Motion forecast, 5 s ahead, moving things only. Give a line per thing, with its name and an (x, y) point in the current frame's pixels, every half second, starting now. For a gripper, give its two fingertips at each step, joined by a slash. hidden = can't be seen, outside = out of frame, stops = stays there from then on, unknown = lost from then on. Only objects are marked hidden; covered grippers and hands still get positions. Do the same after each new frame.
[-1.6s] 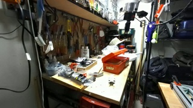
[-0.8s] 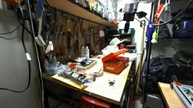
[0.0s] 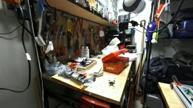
gripper: (123, 45)/(121, 46) (120, 48)/(120, 48) (119, 50)/(119, 50) (120, 53)/(120, 53) (121, 56)/(121, 56) (121, 58)/(121, 58) (119, 58)/(119, 58) (119, 57)/(119, 57) (118, 57)/(118, 57) (119, 56)/(119, 56) (120, 55)/(120, 55)

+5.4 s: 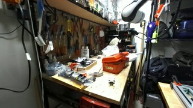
red toolbox: (115, 63) (115, 63) (115, 64) (115, 64) (112, 63) (111, 63) stops
gripper: (121, 53)/(121, 53) (122, 54)/(122, 54) (123, 57)/(123, 57) (123, 57)/(123, 57) (119, 57)/(119, 57) (119, 57)/(118, 57) (119, 59)/(120, 62) (119, 58)/(122, 61) (117, 57)/(121, 62) stops

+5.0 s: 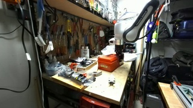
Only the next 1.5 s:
gripper: (117, 58)/(120, 62) (118, 56)/(122, 60) (127, 50)/(129, 53) (136, 39)/(134, 41)

